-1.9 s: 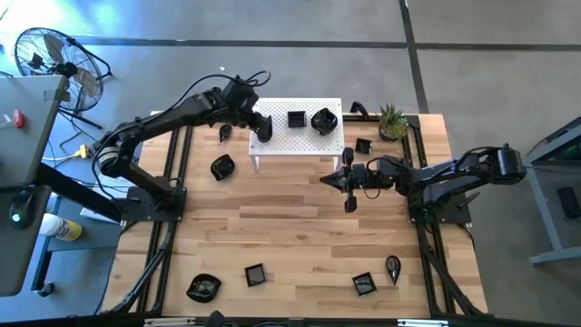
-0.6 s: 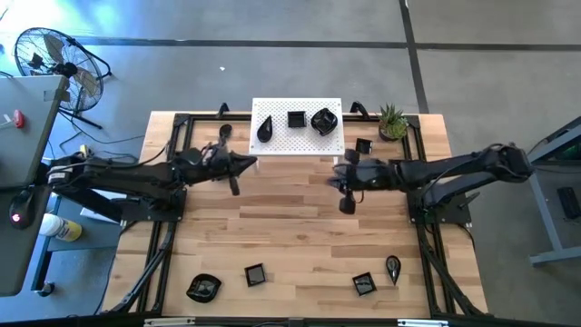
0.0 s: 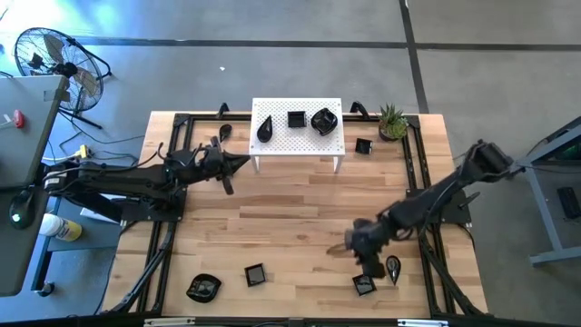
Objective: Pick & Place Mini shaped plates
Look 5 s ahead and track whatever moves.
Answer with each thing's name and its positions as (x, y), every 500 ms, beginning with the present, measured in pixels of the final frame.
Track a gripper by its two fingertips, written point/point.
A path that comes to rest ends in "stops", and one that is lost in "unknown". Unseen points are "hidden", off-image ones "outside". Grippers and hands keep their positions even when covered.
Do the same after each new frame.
black square mini plate: (364, 283) (363, 285) (359, 286) (356, 286) (356, 286) (356, 286) (356, 286) (356, 286) (334, 275) (306, 204) (303, 193)
robot's right gripper: (357, 265)/(355, 259) (363, 280)/(362, 274) (360, 279)/(360, 278) (337, 248)/(337, 247) (353, 278)/(353, 273) (353, 278)/(353, 274) (354, 281)/(354, 277) (355, 280)/(355, 280) (335, 270)/(336, 269) (312, 203)/(312, 203) (309, 193)/(311, 193)

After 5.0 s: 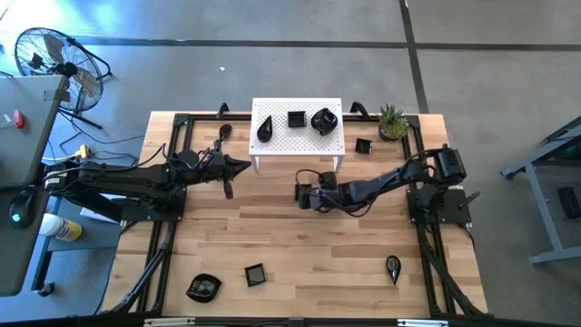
black square mini plate: (303, 193) (303, 193) (302, 193) (302, 193) (302, 193) (302, 194) (299, 190) (293, 170) (296, 126) (296, 117) (296, 117)
robot's right gripper: (309, 193)/(311, 193) (304, 207)/(307, 201) (302, 205)/(303, 200) (301, 206)/(301, 201) (301, 205)/(301, 201) (301, 205)/(301, 202) (299, 203)/(299, 203) (293, 177)/(293, 176) (294, 130)/(294, 129) (297, 123)/(297, 122) (296, 122)/(296, 121)

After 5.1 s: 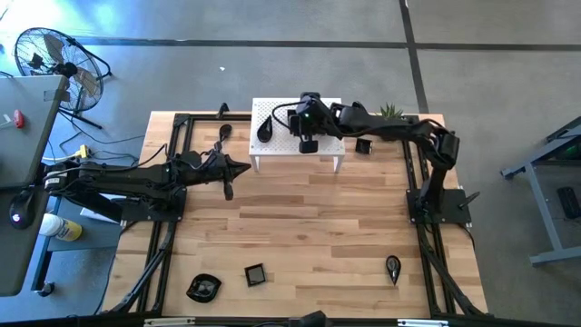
robot's left gripper: (251, 165)/(251, 166) (251, 166)/(251, 166) (251, 167)/(251, 167) (251, 173)/(251, 173) (251, 177)/(251, 178) (248, 181)/(248, 182) (246, 202)/(246, 202) (243, 206)/(243, 206) (241, 206)/(241, 211) (240, 221)/(239, 227) (223, 251)/(222, 257)
robot's right gripper: (296, 123)/(297, 121) (294, 124)/(294, 118) (287, 160)/(287, 159) (298, 179)/(298, 179) (306, 188)/(306, 187) (310, 195)/(310, 194) (312, 204)/(312, 204) stops

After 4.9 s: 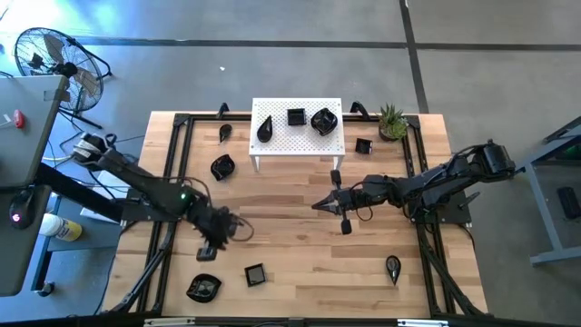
black rounded leaf-shaped dish: (203, 288) (203, 288) (203, 288) (203, 288) (203, 288) (203, 288) (204, 288) (225, 268) (268, 226) (288, 204) (290, 200)
robot's left gripper: (227, 245)/(225, 250) (215, 267)/(214, 273) (212, 271)/(211, 276) (213, 272)/(212, 278) (212, 275)/(212, 277) (213, 273)/(212, 279) (211, 281)/(211, 281) (221, 258)/(221, 258) (270, 207)/(270, 207) (281, 194)/(281, 194) (280, 195)/(280, 195)

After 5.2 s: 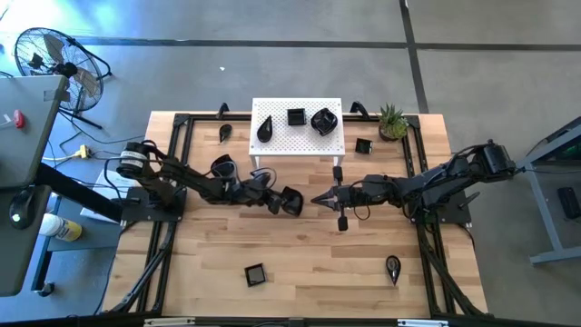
robot's left gripper: (283, 195)/(283, 195) (284, 198)/(284, 198) (279, 202)/(282, 204) (278, 199)/(278, 201) (261, 193)/(261, 193) (254, 195)/(254, 195) stops
robot's right gripper: (312, 202)/(312, 201) (312, 202)/(312, 202) (312, 199)/(312, 199) (312, 197)/(312, 197) (311, 192)/(311, 192) (308, 204)/(308, 200) (303, 221)/(301, 216) (300, 220)/(298, 217) stops

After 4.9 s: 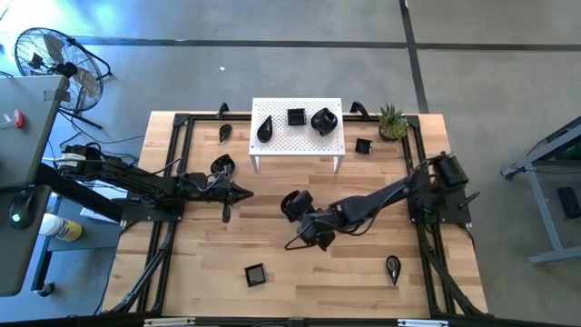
black rounded leaf-shaped dish: (293, 205) (308, 192) (327, 148) (324, 117) stops
robot's left gripper: (254, 195)/(254, 195) (254, 195)/(254, 195) (254, 195)/(254, 196) (254, 195)/(254, 195) (254, 196)/(254, 196) (254, 196)/(254, 196) (253, 194)/(253, 194) (250, 185)/(250, 185) (227, 160)/(227, 160) (218, 137)/(218, 137) (217, 132)/(220, 133)
robot's right gripper: (299, 219)/(298, 219) (314, 207)/(314, 207) (335, 162)/(335, 162) (331, 132)/(331, 132) (331, 131)/(331, 130) (328, 127)/(326, 124) (330, 133)/(330, 133) (315, 170)/(315, 170) (319, 188)/(319, 188) stops

